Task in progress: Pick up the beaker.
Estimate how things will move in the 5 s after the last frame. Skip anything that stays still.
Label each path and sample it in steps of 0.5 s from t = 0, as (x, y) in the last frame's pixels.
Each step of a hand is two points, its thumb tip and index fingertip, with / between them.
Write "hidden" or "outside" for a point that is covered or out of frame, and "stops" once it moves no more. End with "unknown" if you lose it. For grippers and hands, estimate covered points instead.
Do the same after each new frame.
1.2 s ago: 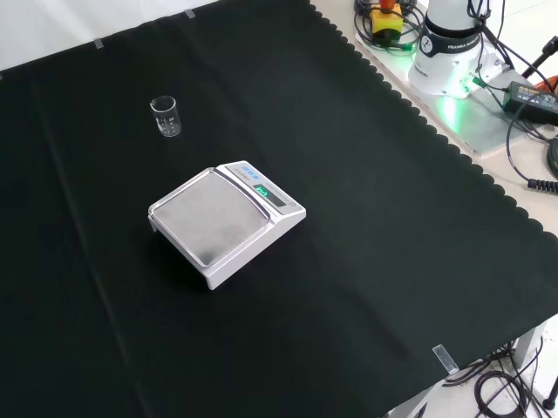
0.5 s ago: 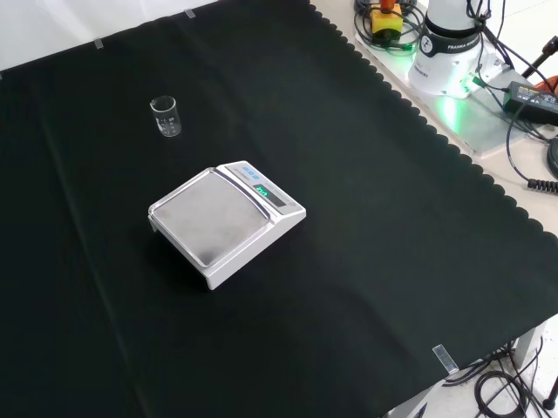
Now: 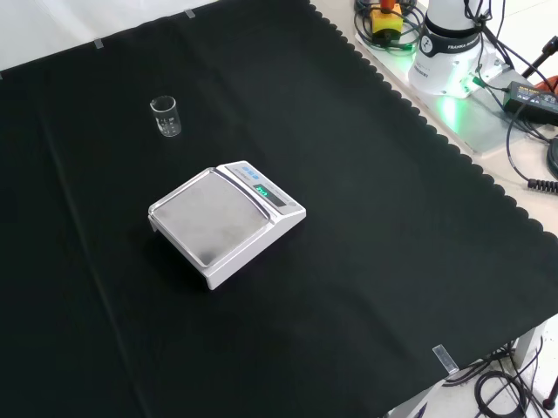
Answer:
white five-fingered robot hand: outside outside (201, 35)/(143, 26) (184, 62)/(130, 55) (178, 87)/(128, 80) (177, 107)/(133, 100) (174, 119)/(138, 109) (175, 125)/(146, 118) (176, 128)/(151, 121) (178, 131)/(154, 123) (182, 124)/(157, 117)

